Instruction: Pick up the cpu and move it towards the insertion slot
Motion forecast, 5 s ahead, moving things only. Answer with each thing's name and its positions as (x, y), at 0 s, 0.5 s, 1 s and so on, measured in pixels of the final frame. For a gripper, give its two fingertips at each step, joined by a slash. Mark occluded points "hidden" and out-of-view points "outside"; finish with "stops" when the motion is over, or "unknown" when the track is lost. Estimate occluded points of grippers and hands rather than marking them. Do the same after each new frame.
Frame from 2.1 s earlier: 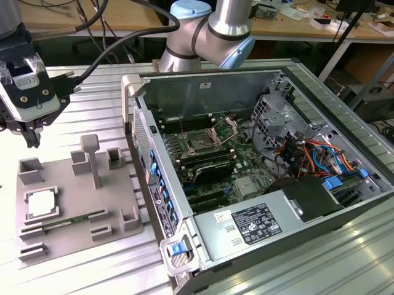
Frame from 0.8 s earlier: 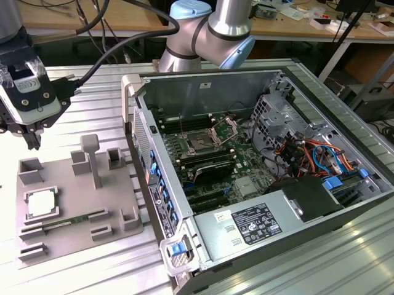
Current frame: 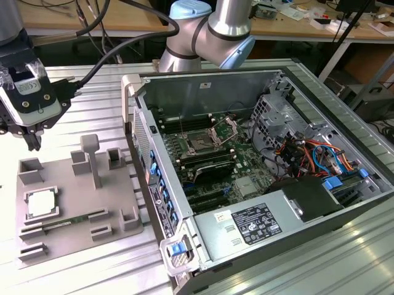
gripper: (37, 145)/(36, 145) (37, 146)/(37, 146) (38, 147)/(37, 147) (38, 148)/(37, 148) (38, 149)/(37, 149) (37, 150)/(37, 151) stops

